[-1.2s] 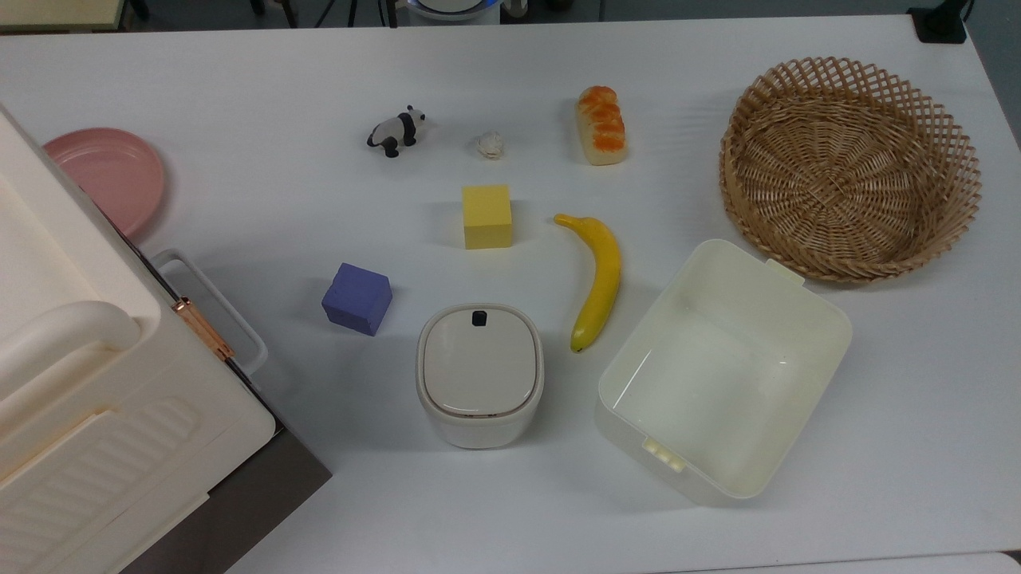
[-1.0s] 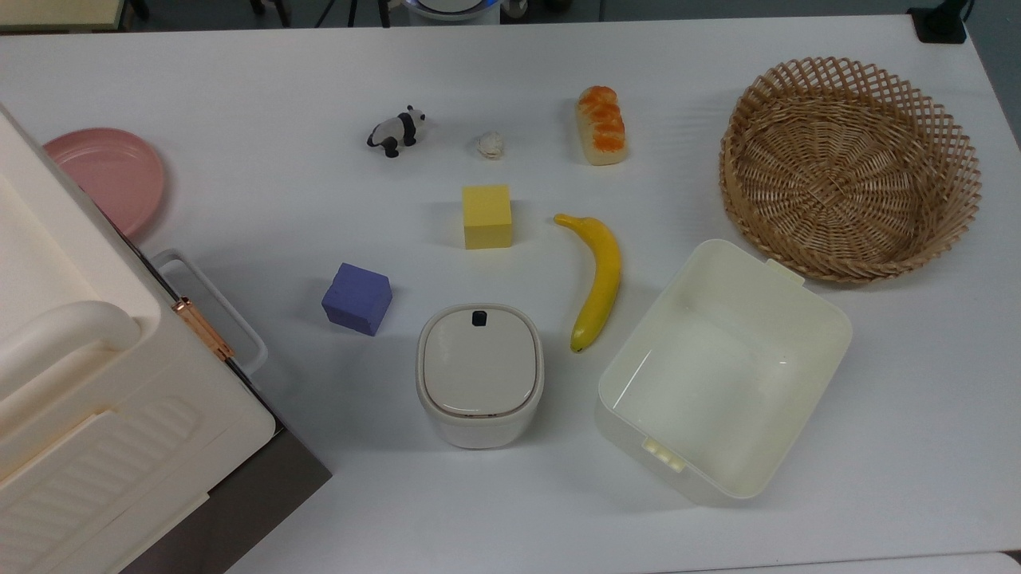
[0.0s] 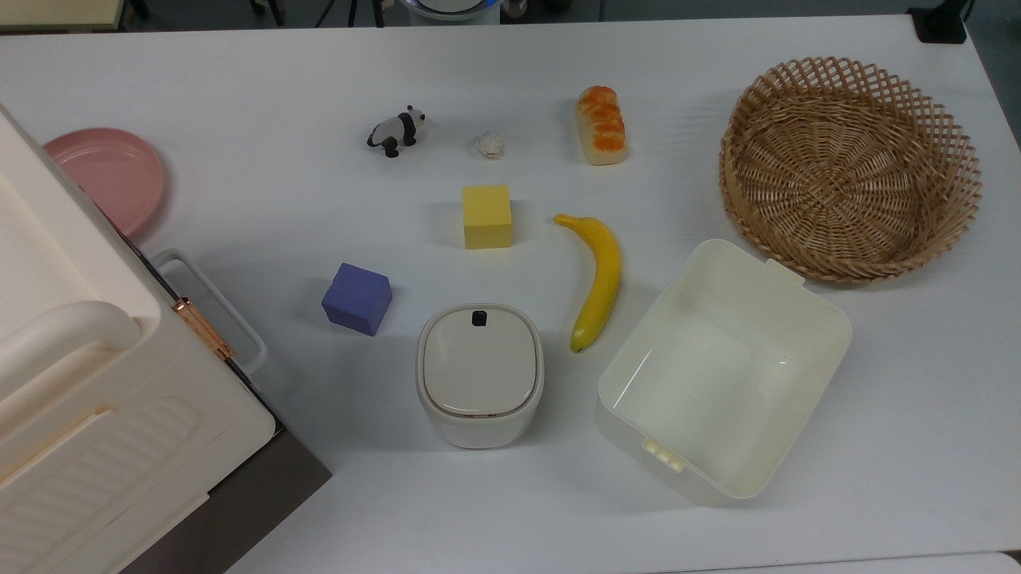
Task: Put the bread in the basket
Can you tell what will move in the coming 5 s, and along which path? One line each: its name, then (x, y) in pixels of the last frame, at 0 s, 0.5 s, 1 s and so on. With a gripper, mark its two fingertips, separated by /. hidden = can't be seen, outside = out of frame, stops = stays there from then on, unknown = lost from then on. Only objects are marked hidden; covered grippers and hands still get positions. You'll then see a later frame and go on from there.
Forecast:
gripper: (287, 19)/(377, 21) (288, 19)/(378, 21) (293, 25)/(382, 26) (300, 31)/(388, 31) (307, 34)/(394, 33) (336, 41)/(422, 36) (437, 34)/(519, 24) (521, 7)/outside (553, 57)/(620, 45) (579, 95)/(639, 86) (588, 124)/(645, 115)

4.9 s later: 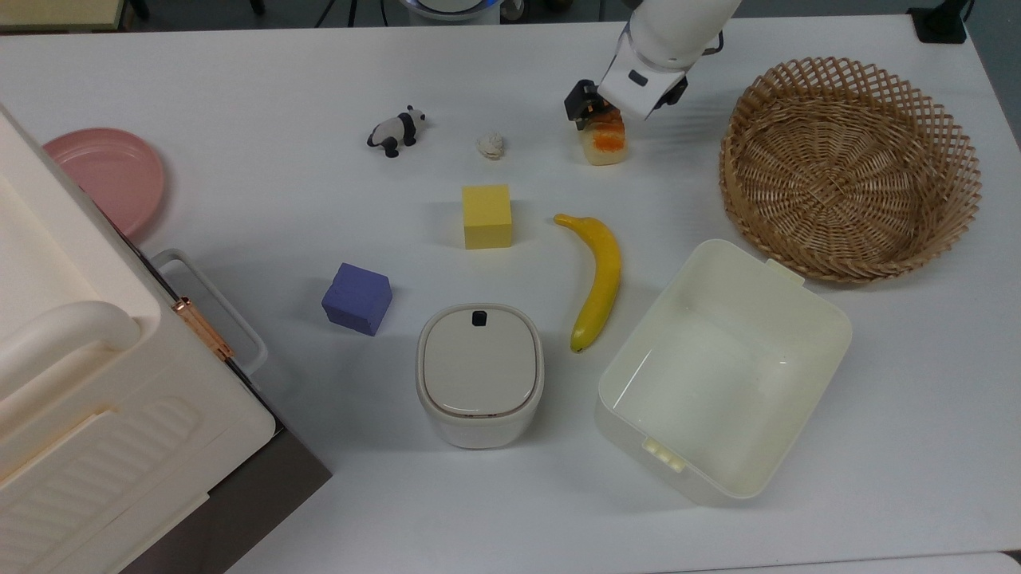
toy bread loaf: (601, 124) (604, 124) (607, 123) (597, 98) (614, 89) (693, 99) (772, 131) (791, 183) stops
gripper: (585, 123)/(643, 114) (590, 126)/(641, 119) (595, 127)/(624, 123) (581, 95)/(612, 92) (594, 81)/(629, 78) (682, 91)/(717, 86) (760, 116)/(795, 111) (771, 137)/(827, 132) (762, 128)/(831, 123) (592, 45)/(674, 42) (399, 38)/(489, 38)

